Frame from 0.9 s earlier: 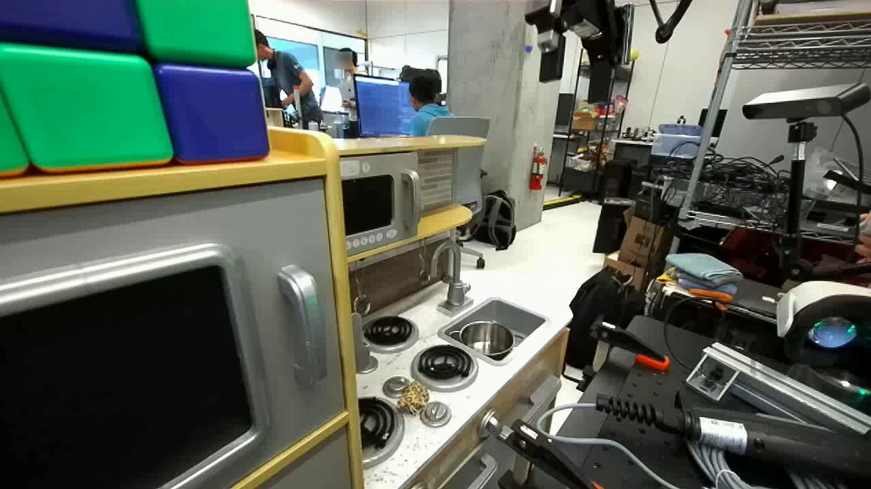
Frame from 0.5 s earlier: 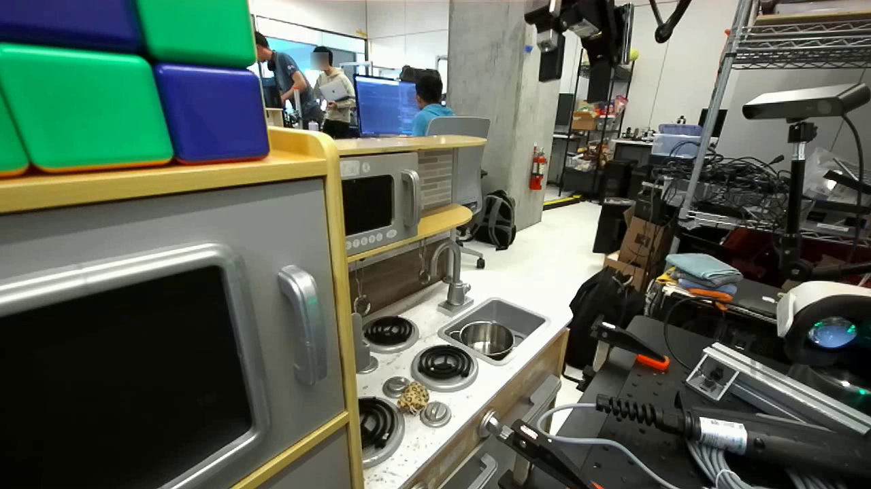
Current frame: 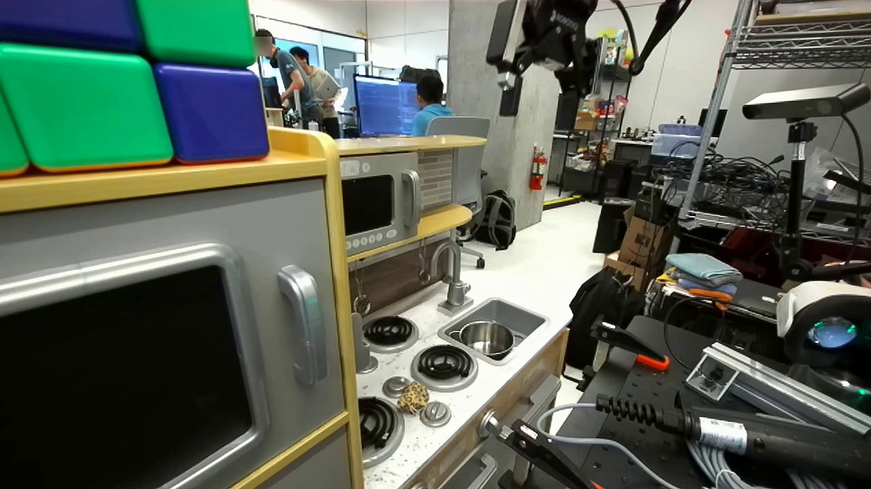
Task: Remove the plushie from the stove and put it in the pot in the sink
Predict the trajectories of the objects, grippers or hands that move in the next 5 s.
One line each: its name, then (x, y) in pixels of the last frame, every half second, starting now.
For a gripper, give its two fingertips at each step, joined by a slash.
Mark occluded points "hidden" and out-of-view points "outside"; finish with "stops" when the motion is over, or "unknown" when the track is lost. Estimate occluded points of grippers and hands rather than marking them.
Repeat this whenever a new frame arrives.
spotted plush toy: (412, 397) (412, 397) (412, 397) (412, 397) (412, 397) (412, 397) (414, 393) (423, 369) (440, 344) (467, 336) (473, 337)
gripper: (564, 131)/(512, 119) (519, 240)/(466, 242) (499, 281)/(448, 285) (494, 300)/(443, 305) (477, 355)/(425, 362) (458, 380)/(408, 382) (447, 396)/(404, 397) (435, 392)/(419, 391) (446, 343)/(441, 342) (473, 341)/(469, 339) (478, 345)/(460, 338)

